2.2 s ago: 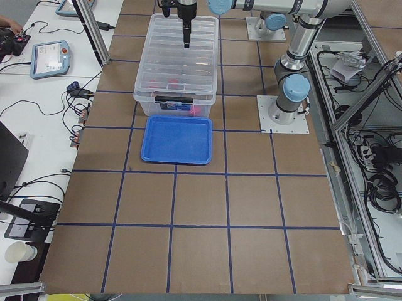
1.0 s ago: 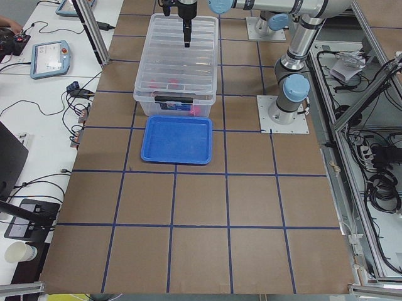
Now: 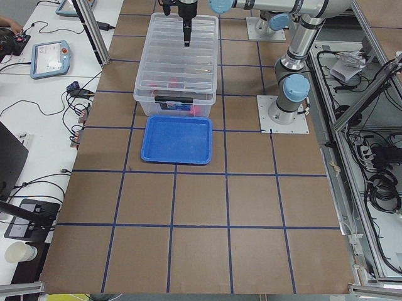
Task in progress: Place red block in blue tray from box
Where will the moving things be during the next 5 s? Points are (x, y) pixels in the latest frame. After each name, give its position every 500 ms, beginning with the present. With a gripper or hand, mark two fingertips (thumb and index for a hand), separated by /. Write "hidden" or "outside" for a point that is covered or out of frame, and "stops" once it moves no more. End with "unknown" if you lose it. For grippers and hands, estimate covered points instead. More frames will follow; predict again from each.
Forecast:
clear plastic box lid: (180, 51) (180, 45) (181, 39) (182, 33) (182, 28) stops
robot's left gripper: (187, 47)/(187, 34) (187, 46)/(188, 33) (188, 45)/(190, 33) (187, 52)/(189, 39) (179, 66)/(181, 54) (175, 83)/(177, 71) (172, 91)/(175, 79) (173, 95)/(176, 83) (177, 100)/(180, 88) (178, 104)/(180, 92) (177, 105)/(179, 95)
robot's right gripper: (184, 20)/(183, 9) (183, 15)/(182, 4) (182, 7)/outside (182, 2)/outside outside outside stops

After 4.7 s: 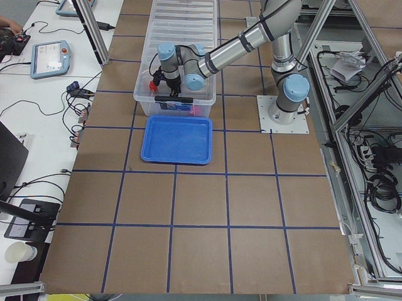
red block: hidden hidden hidden hidden hidden (173, 71) (174, 92) (175, 119) (177, 146) stops
human hand: (21, 30)/(18, 34) outside outside outside outside outside outside outside (8, 34)/(13, 38) stops
robot's left gripper: (177, 105)/(179, 93) (177, 105)/(179, 96) (178, 106)/(180, 97) (177, 104)/(178, 99) (173, 91)/(174, 87) (175, 75)/(176, 71) (174, 99)/(176, 94) (172, 134)/(173, 128) (173, 146)/(174, 139) (161, 135)/(165, 119) (160, 88)/(166, 73)
robot's right gripper: outside outside outside outside outside outside outside outside outside (188, 2)/outside (187, 2)/outside

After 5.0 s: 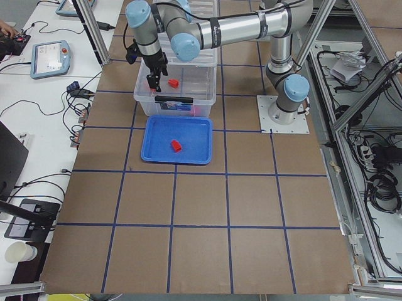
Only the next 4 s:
clear plastic box lid: (182, 28) (182, 28) (182, 28) (182, 28) (181, 36) (180, 45) (179, 53) stops
robot's left gripper: (159, 91)/(166, 76) (169, 53)/(173, 40) (180, 33)/(182, 21) (182, 39)/(184, 27) (185, 48)/(187, 35) (184, 47)/(186, 35) (181, 47)/(183, 34) (180, 45)/(183, 32) (183, 45)/(185, 32)
robot's right gripper: (187, 2)/outside outside outside (186, 1)/outside (185, 7)/(187, 0) (184, 15)/(186, 7) (184, 18)/(186, 11) (186, 8)/(188, 0) outside

